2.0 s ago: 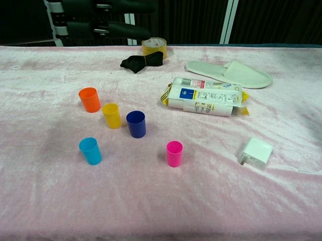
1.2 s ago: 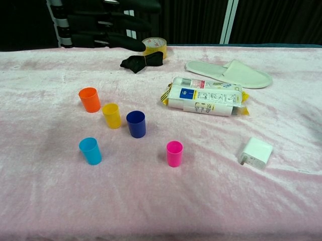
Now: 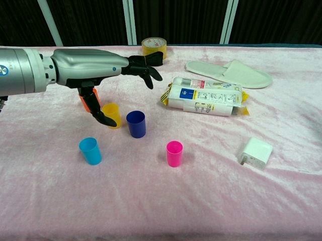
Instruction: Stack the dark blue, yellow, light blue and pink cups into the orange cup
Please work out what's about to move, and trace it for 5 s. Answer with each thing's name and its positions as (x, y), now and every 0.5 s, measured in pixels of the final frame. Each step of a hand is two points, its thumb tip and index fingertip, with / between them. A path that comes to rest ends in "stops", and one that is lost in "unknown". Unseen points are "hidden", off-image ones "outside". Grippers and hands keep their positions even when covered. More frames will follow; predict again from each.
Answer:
dark blue cup: (136, 124) (136, 124) (136, 124) (136, 125) (135, 121) (121, 83) (95, 82) (84, 83) (86, 88) (90, 99) (90, 99)
five-fingered robot hand: (116, 125)/(161, 80) (125, 125)/(158, 96) (126, 130)/(151, 111) (128, 130)/(149, 115) (132, 123)/(144, 113) (116, 84)/(129, 73) (91, 83)/(102, 72) (80, 83)/(90, 74) (81, 89)/(94, 74) (79, 100)/(109, 64) (89, 112)/(122, 78)

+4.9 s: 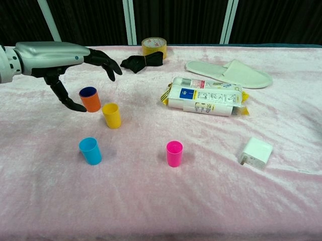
yellow cup: (112, 116) (112, 116) (111, 115) (110, 110) (96, 88) (80, 77) (81, 81) (86, 86) (88, 94) (90, 98) (90, 98)
five-fingered robot hand: (86, 110)/(121, 74) (99, 118)/(126, 94) (109, 121)/(125, 107) (111, 114)/(118, 106) (97, 92)/(104, 84) (82, 80)/(89, 73) (83, 84)/(90, 76) (86, 89)/(97, 79) (83, 88)/(102, 70) (58, 101)/(90, 73) (51, 131)/(88, 104)

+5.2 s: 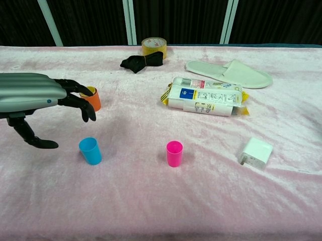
light blue cup: (91, 151) (91, 151) (91, 151) (92, 152) (90, 133) (80, 88) (74, 68) (80, 77) (86, 89) (91, 97) (91, 97)
five-fingered robot hand: (57, 146)/(94, 120) (73, 157)/(104, 137) (77, 157)/(102, 142) (84, 156)/(102, 145) (84, 138)/(98, 128) (75, 92)/(87, 82) (71, 72)/(80, 62) (77, 81)/(85, 72) (77, 91)/(92, 76) (78, 97)/(102, 72) (86, 108)/(124, 69)

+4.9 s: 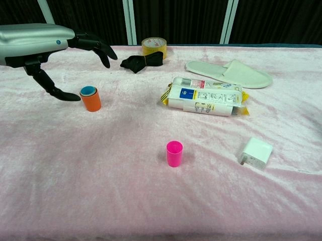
pink cup: (175, 154) (175, 154) (175, 154) (175, 154) (175, 154) (175, 154) (174, 154) (173, 153) (152, 111) (87, 69) (80, 74)
five-fingered robot hand: (80, 98)/(116, 59) (108, 144)/(154, 109) (132, 153)/(174, 126) (149, 156)/(179, 137) (160, 160)/(185, 144) (163, 160)/(185, 148) (166, 161)/(184, 151) (167, 157)/(181, 150) (146, 117)/(160, 108) (82, 74)/(93, 65) (76, 79)/(85, 70)

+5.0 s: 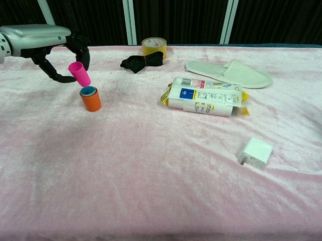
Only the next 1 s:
pink cup: (80, 74) (83, 80) (88, 89)
five-fingered robot hand: (76, 79)/(85, 70) (80, 85)/(88, 76) (79, 94)/(97, 73)

